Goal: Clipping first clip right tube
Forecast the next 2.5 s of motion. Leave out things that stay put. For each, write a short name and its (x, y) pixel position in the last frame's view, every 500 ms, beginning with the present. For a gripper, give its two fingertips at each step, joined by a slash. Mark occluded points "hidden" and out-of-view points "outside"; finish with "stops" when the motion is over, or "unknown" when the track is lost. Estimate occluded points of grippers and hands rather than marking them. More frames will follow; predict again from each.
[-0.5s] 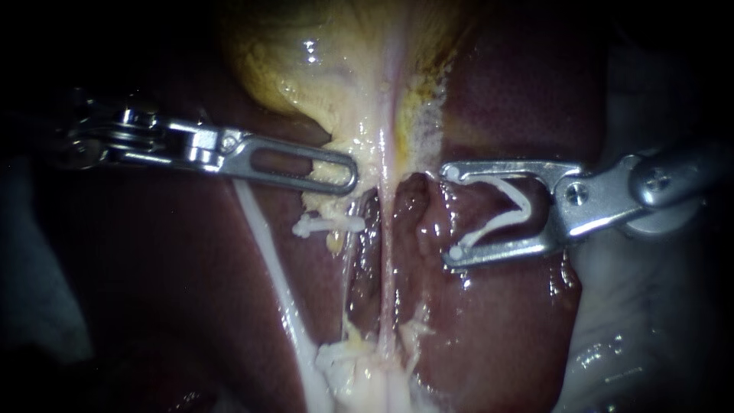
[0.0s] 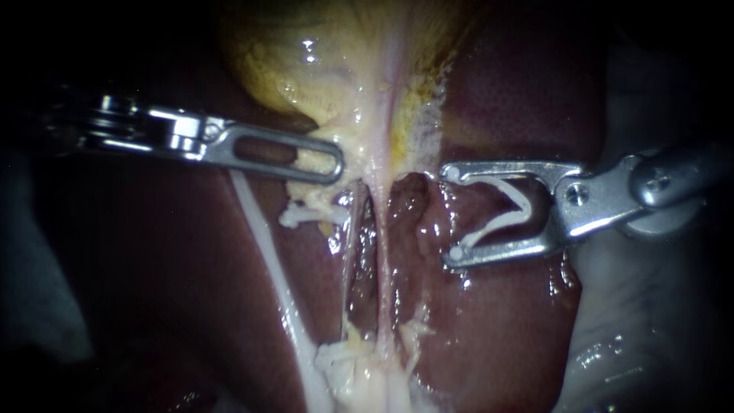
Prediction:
white surgical clip: (493, 212) (462, 238) (430, 265) (400, 289) (377, 308) (353, 326)
gallbladder with attached tubes: (352, 95) (344, 94) (336, 92) stops
left gripper: (342, 164)/(339, 169) (324, 156)/(321, 161) (306, 148)/(303, 154) (292, 142)/(290, 148) (295, 143)/(293, 149) (298, 143)/(296, 149)
right gripper: (443, 172)/(445, 260) (418, 202)/(417, 283) (394, 232)/(388, 306) (369, 260)/(361, 328) (346, 283)/(338, 343) (322, 305)/(314, 358)

